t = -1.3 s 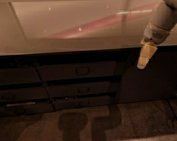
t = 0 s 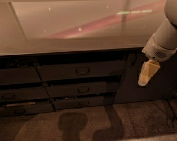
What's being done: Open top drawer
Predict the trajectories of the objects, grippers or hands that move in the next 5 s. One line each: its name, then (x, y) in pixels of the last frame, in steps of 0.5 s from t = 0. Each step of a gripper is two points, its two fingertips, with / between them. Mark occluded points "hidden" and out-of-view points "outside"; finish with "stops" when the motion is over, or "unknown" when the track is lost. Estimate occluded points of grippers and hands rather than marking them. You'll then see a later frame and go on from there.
robot gripper: (142, 51)/(141, 85) (134, 52)/(134, 86) (125, 53)/(126, 87) (119, 54)/(122, 89) (120, 58)/(125, 96) (120, 61)/(125, 103) (120, 63)/(125, 102) (122, 65)/(125, 102) (121, 69)/(124, 104) (124, 69)/(126, 103) (124, 71)/(126, 104)

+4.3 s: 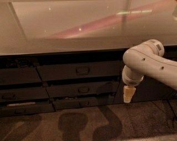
robot gripper: (124, 69)/(127, 102) (124, 70)/(126, 103) (122, 72)/(126, 104) (119, 73)/(127, 104) (118, 73)/(127, 104) (119, 71)/(128, 101) (123, 65)/(130, 92) (122, 66)/(129, 94) (121, 67)/(129, 97) (121, 68)/(128, 99) (122, 65)/(129, 94)

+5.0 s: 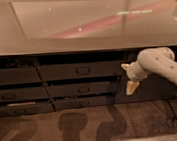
robot gripper: (122, 65)/(129, 94) (123, 61)/(129, 88) (117, 60)/(125, 86) (111, 61)/(121, 86) (111, 61)/(120, 86) (111, 61)/(121, 86) (111, 61)/(122, 86) (113, 60)/(123, 85) (117, 59)/(125, 82) (118, 59)/(124, 81) (118, 59)/(121, 76)

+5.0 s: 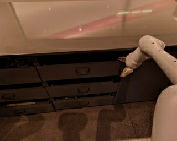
dark gray drawer: (82, 67) (82, 67) (82, 67) (82, 68) (82, 68) (82, 70) (82, 71) (82, 72) (82, 72) stops
robot gripper: (118, 59)/(121, 76) (117, 59)/(119, 71) (117, 59)/(119, 70) (118, 59)/(120, 69) (119, 59)/(121, 69) (120, 62)/(121, 68) (120, 64)/(122, 69) (120, 64)/(122, 69) (121, 65)/(122, 70) (124, 67)/(125, 69) (123, 67)/(125, 69)

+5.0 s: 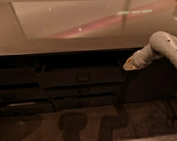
robot gripper: (123, 67)/(125, 69) (121, 67)/(122, 69) (119, 65)/(121, 67) (117, 64)/(119, 67) (116, 65)/(118, 68) (115, 65)/(117, 68) (116, 62)/(118, 64) (116, 62)/(118, 65) (118, 63)/(119, 66) (116, 64)/(118, 66) (114, 65)/(116, 67)

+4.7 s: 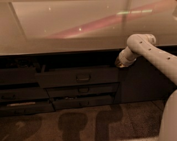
dark gray drawer: (82, 73) (82, 75) (82, 76) (82, 77) (82, 79) (83, 84) (84, 93) (84, 97) stops
robot gripper: (116, 64)/(117, 66) (113, 65)/(115, 68) (112, 66)/(114, 68) (112, 67)/(114, 70) (112, 63)/(118, 74) (112, 59)/(123, 80) (112, 63)/(128, 89) (113, 63)/(129, 90) (104, 61)/(122, 86) (97, 60)/(115, 84) (98, 62)/(116, 87)

